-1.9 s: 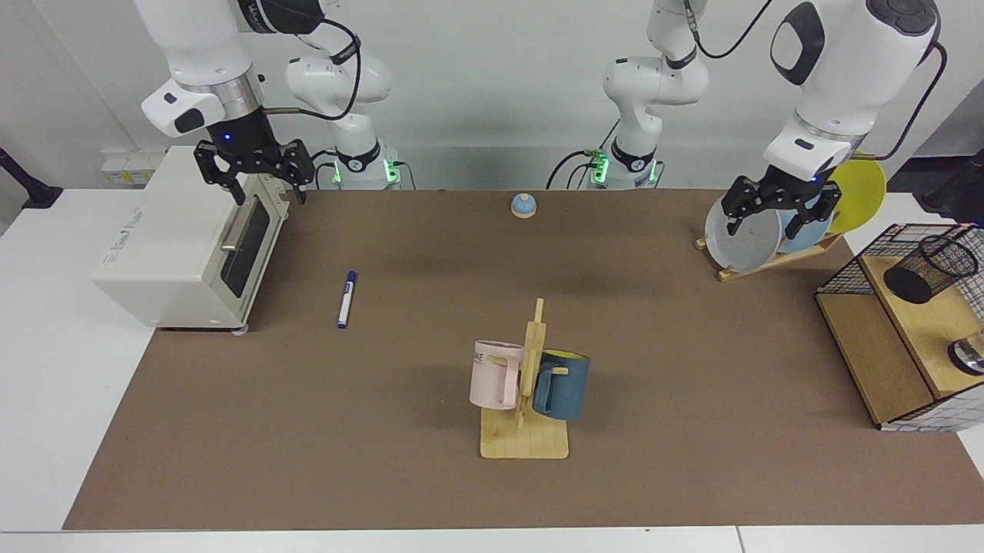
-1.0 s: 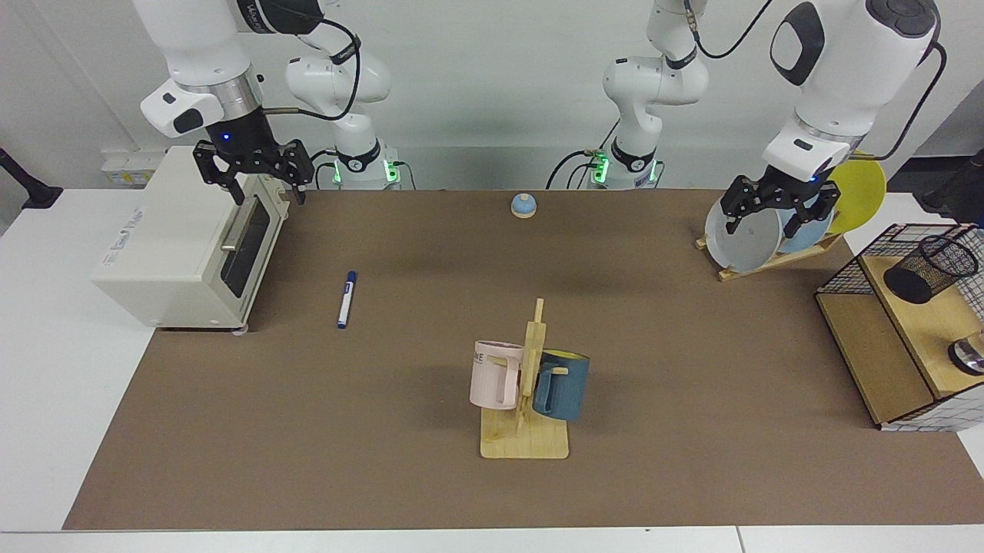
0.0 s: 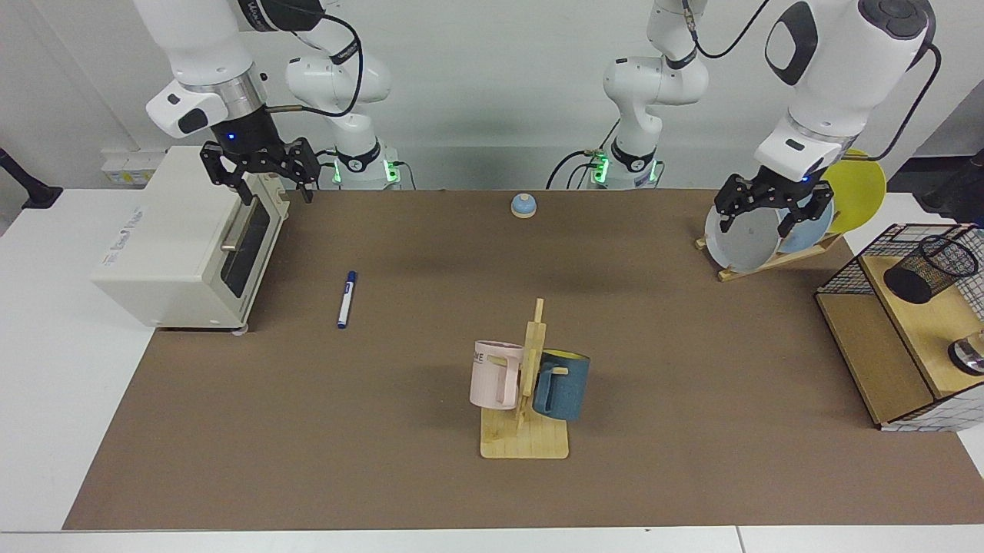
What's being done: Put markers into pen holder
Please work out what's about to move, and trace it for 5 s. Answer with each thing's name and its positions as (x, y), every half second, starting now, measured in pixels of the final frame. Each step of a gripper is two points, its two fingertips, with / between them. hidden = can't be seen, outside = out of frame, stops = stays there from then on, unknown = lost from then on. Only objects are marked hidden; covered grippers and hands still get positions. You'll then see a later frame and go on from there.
white marker with blue cap: (347, 300) (347, 300) (347, 300) (347, 300) (347, 300) (347, 300) (347, 300) (357, 288) (400, 255) (453, 230) (497, 219)
robot's left gripper: (725, 230)/(780, 234) (725, 230)/(780, 234) (725, 230)/(780, 234) (724, 230)/(779, 234) (724, 230)/(779, 234) (725, 230)/(779, 234) (726, 229)/(781, 234) (721, 225)/(777, 236) (711, 217)/(760, 245) (696, 211)/(725, 248) (659, 198)/(676, 237)
robot's right gripper: (260, 215)/(314, 214) (282, 254)/(331, 254) (302, 288)/(347, 288) (314, 306)/(355, 307) (321, 314)/(357, 314) (332, 318)/(357, 318) (341, 319)/(348, 320) (342, 310)/(350, 311) (379, 275)/(386, 277) (437, 246)/(443, 250) (483, 230)/(486, 235)

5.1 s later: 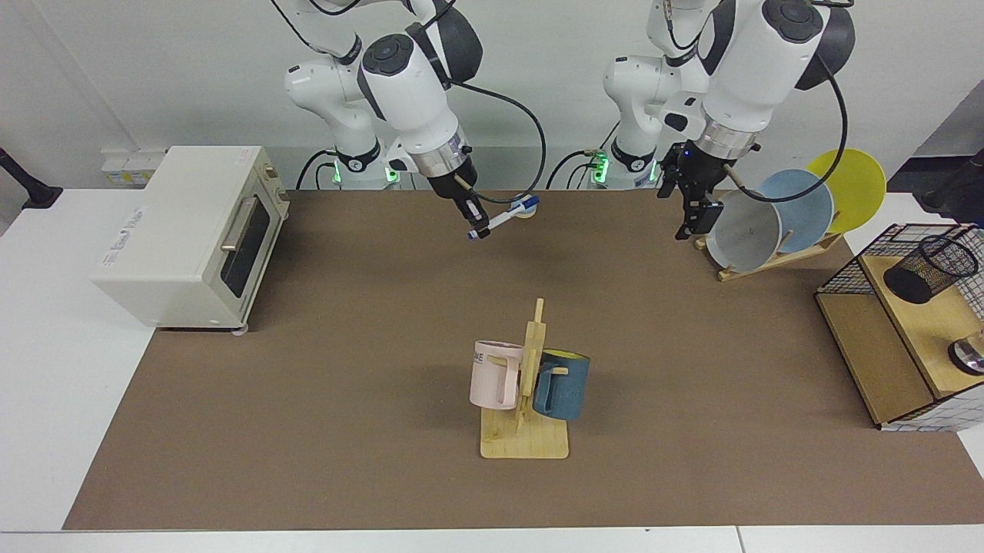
white marker with blue cap: (503, 218) (516, 217) (534, 217) (542, 217) (543, 217) (543, 217) (543, 217) (544, 217) (544, 218) (563, 223) (640, 238)
robot's left gripper: (653, 196)/(669, 235) (604, 196)/(619, 232) (576, 196)/(592, 231) (557, 193)/(573, 225) (556, 203)/(569, 227) (555, 206)/(566, 225) (559, 215)/(563, 221) (559, 215)/(563, 221) (561, 216)/(565, 222) (576, 219)/(580, 225) (664, 230)/(669, 236)
robot's right gripper: (485, 230)/(488, 235) (506, 225)/(509, 230) (509, 226)/(511, 232) (519, 225)/(521, 231) (520, 225)/(521, 231) (519, 226)/(521, 232) (519, 226)/(521, 232) (505, 217)/(515, 243) (423, 226)/(450, 253) (332, 226)/(375, 240) (306, 233)/(353, 241)

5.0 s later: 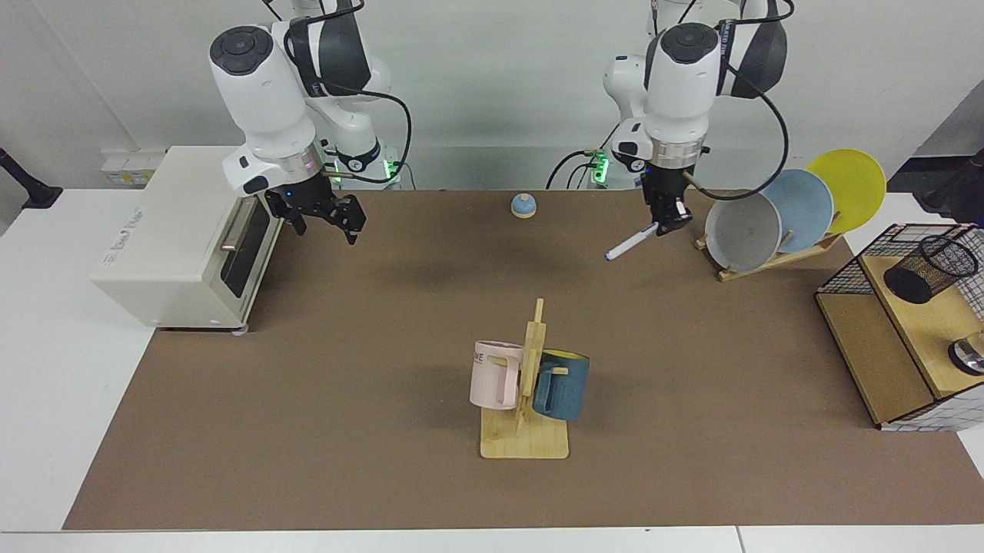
white marker with blue cap: (640, 238) (684, 240) (778, 240) (868, 231) (966, 237) (978, 240) (971, 253) (952, 260) (941, 264) stops
robot's left gripper: (663, 230)/(668, 236) (765, 232)/(769, 238) (856, 219)/(860, 226) (963, 217)/(966, 225) outside outside outside outside (982, 225)/outside (889, 233)/(947, 259) (796, 239)/(860, 253)
robot's right gripper: (306, 233)/(353, 241) (281, 236)/(331, 243) (259, 244)/(310, 251) (263, 238)/(312, 246) (257, 228)/(308, 235) stops

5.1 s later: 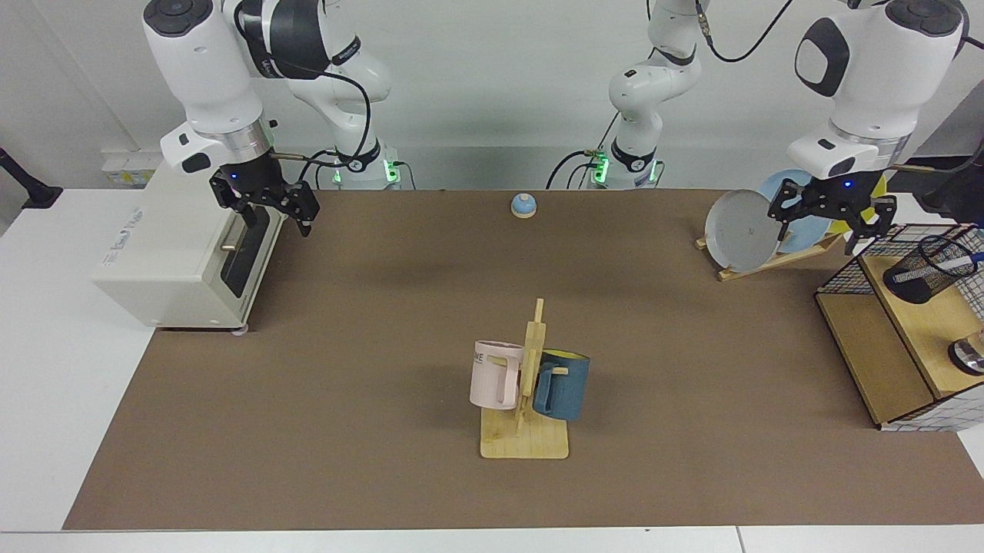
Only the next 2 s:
robot's left gripper: (785, 239)/(848, 251) (738, 232)/(797, 239) (730, 229)/(787, 235) (720, 229)/(775, 234) (710, 230)/(764, 232)

